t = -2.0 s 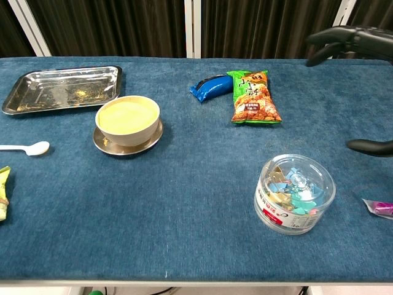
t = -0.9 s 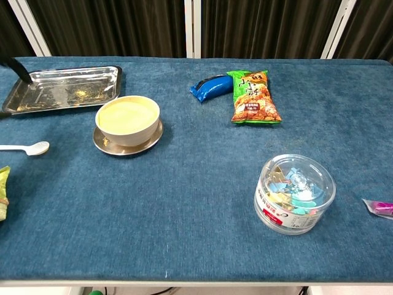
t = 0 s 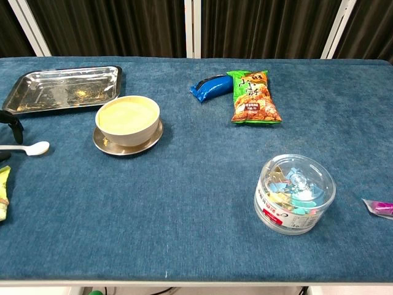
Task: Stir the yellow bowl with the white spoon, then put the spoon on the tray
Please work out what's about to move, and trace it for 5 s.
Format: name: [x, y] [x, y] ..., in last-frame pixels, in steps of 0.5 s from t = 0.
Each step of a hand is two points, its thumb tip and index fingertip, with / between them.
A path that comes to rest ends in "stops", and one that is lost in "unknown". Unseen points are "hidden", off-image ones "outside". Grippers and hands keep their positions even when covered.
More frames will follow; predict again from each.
white plastic spoon: [21, 148] [21, 148] [21, 147] [4, 128] [56, 96] [104, 99] [120, 104] [124, 108] stops
left robot hand: [9, 155]/[20, 142] [10, 153]/[17, 144] [9, 149]/[13, 143] [0, 129]/[0, 122] [41, 96]/[46, 90] [91, 99]/[96, 93] [108, 104]/[112, 98] [113, 108]/[119, 100] [115, 106]/[120, 97] [115, 107]/[120, 100] [112, 106]/[117, 100]

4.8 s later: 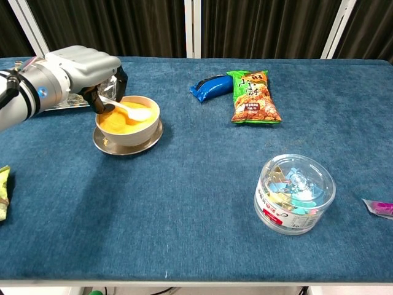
white plastic spoon: [124, 108] [122, 106] [109, 96] [106, 88] [112, 82] [109, 88] [110, 93] [102, 100] [95, 93] [97, 82] [106, 91]
left robot hand: [113, 106]/[118, 101] [111, 105]/[115, 99] [96, 92]/[101, 87] [94, 84]/[100, 79] [102, 78]/[108, 72] [101, 82]/[107, 78] [101, 87]/[108, 82] [89, 96]/[95, 90] [82, 89]/[88, 84] [88, 76]/[95, 72] [96, 85]/[103, 81]

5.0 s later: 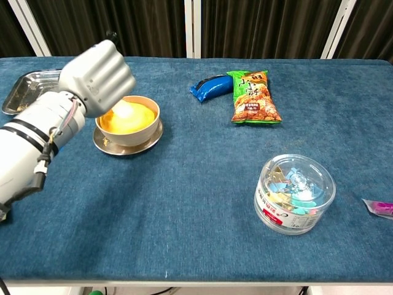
white plastic spoon: [106, 91] [107, 99] [95, 94] [93, 82] [97, 77] [92, 76] [97, 74] [96, 71] [79, 68] [68, 78] [64, 92]
left robot hand: [96, 85]/[103, 81] [95, 95]/[102, 90] [82, 94]/[87, 87] [82, 78]/[89, 72] [88, 73]/[95, 68] [84, 71]/[91, 67] [88, 70]/[95, 65] [81, 68]/[88, 61] [64, 67]/[68, 61] [55, 72]/[54, 64] [44, 74]/[42, 63]

